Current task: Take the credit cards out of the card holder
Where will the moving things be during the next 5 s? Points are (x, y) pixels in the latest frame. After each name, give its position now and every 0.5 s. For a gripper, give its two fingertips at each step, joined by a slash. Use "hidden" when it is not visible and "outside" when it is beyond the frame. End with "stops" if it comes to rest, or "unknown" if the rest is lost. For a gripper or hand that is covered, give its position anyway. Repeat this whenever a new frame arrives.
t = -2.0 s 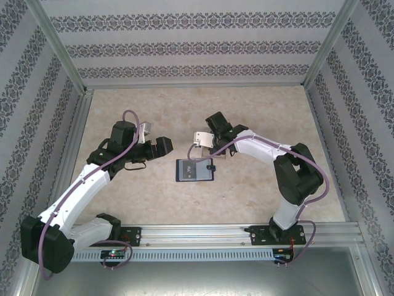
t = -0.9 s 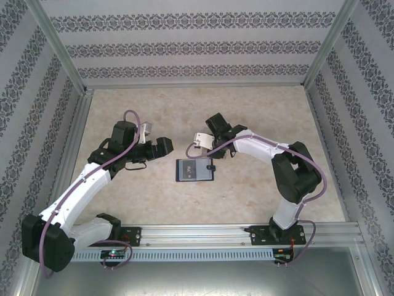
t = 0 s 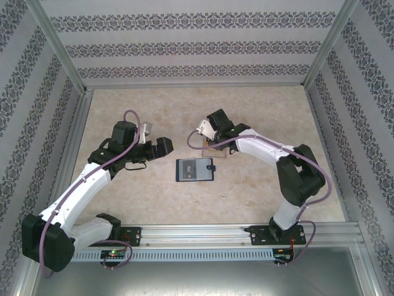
robot's left gripper: (157, 152)/(173, 146) (162, 163)/(175, 156) (173, 170)/(183, 165) (182, 170)/(190, 166) (180, 169)/(188, 167) (178, 169)/(186, 166) (182, 170)/(189, 168) (186, 167)/(193, 165) (179, 167)/(187, 164) (176, 171)/(184, 168) (179, 172)/(188, 169)
robot's right gripper: (214, 140)/(218, 133) (210, 148)/(214, 146) (208, 171)/(213, 169) (204, 170)/(208, 169) stops

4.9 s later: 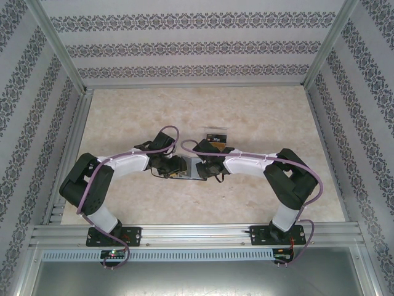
dark blue card holder: (188, 168) (188, 168) (188, 168) (189, 168) (190, 168) (196, 169) (205, 169) (203, 169) (201, 168) (199, 168) (198, 168)
black VIP credit card: (185, 167) (185, 167) (185, 167) (186, 167) (186, 167) (193, 168) (201, 168) (199, 167) (197, 167) (194, 167) (193, 167)
robot's left gripper: (179, 172)/(187, 169) (179, 172)/(196, 166) (180, 172)/(196, 166) (182, 171)/(196, 165) (184, 171)/(197, 165) (196, 167)/(206, 161) (213, 168)/(223, 163) (198, 162)/(208, 158) (192, 169)/(202, 164) (189, 171)/(200, 167) (187, 169)/(198, 165)
robot's right gripper: (201, 171)/(206, 170) (201, 171)/(206, 170) (201, 172)/(206, 170) (202, 171)/(207, 170) (202, 171)/(207, 170) (208, 171)/(214, 170) (221, 169)/(226, 170) (220, 169)/(227, 170) (217, 169)/(222, 170) (214, 168)/(219, 169) (214, 168)/(219, 169)

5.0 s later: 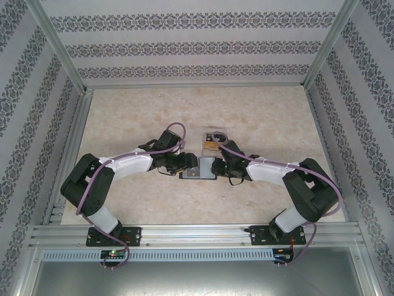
black VIP credit card: (193, 167) (193, 167) (193, 167) (201, 166) (204, 166) (204, 166) (204, 166) (203, 166) (202, 166) (198, 166) (190, 164)
robot's left gripper: (187, 168)/(198, 165) (187, 170)/(198, 167) (193, 169)/(204, 164) (203, 167)/(214, 162) (203, 163)/(214, 157) (192, 165)/(201, 161) (193, 167)/(200, 164) (196, 167)/(201, 164) (198, 168)/(200, 167) (198, 166)/(198, 165) (187, 164)/(188, 164)
robot's right gripper: (214, 168)/(219, 169) (213, 168)/(218, 169) (212, 167)/(217, 168) (211, 167)/(217, 168) (212, 167)/(218, 168) (215, 166)/(218, 166) (210, 168)/(211, 168) stops

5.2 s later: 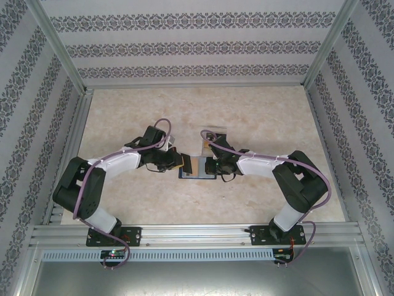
black VIP credit card: (186, 163) (188, 158) (194, 154) (195, 153) (196, 151) (203, 149) (215, 148) (220, 146) (217, 143) (216, 140) (216, 139)
robot's left gripper: (184, 163)/(184, 163) (185, 159)/(186, 159) (190, 154)/(190, 154) (190, 153)/(191, 153) (188, 155)/(192, 151) (180, 155)/(190, 146) (171, 150)/(183, 143) (168, 151)/(181, 144) stops
robot's right gripper: (207, 168)/(209, 168) (200, 160)/(205, 161) (196, 149)/(198, 151) (195, 147)/(197, 150) (197, 147)/(197, 147) (208, 136)/(208, 136) (218, 133)/(219, 133) (212, 140)/(213, 139) (213, 136)/(213, 136) (212, 133)/(212, 133) (212, 136)/(213, 132)

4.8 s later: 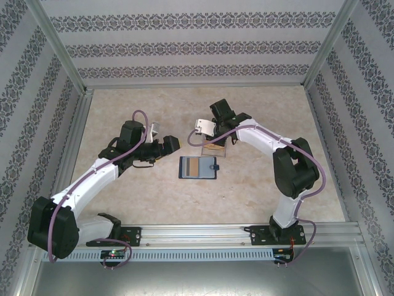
robot's right gripper: (212, 135)/(212, 134) (214, 134)/(215, 129) (214, 133)/(217, 127) (212, 136)/(216, 129) (213, 137)/(216, 130) (214, 137)/(217, 132) (215, 134)/(217, 130) (215, 134)/(217, 130) (214, 132)/(219, 125) (224, 117)/(236, 111) (234, 120)/(252, 124)

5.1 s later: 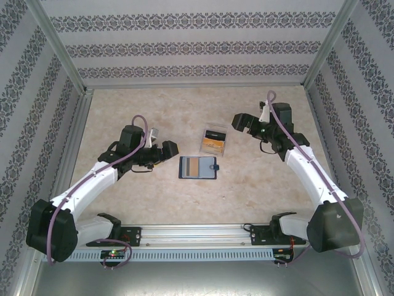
robot's left gripper: (166, 158)/(179, 151) (173, 167)/(185, 160) (182, 169)/(191, 164) (186, 170)/(195, 166) (189, 170)/(198, 165) (195, 167)/(203, 162) (188, 165)/(198, 160) (188, 169)/(194, 166) (185, 165)/(191, 163) (181, 169)/(186, 166) (182, 169)/(187, 167)
robot's right gripper: (235, 120)/(252, 126) (218, 147)/(227, 150) (209, 168)/(214, 169) (210, 171)/(214, 171) (209, 170)/(213, 170) (207, 168)/(211, 169) (207, 168)/(211, 169) (203, 166)/(206, 167) (204, 162)/(209, 163) (194, 160)/(197, 161) (193, 165)/(195, 166)

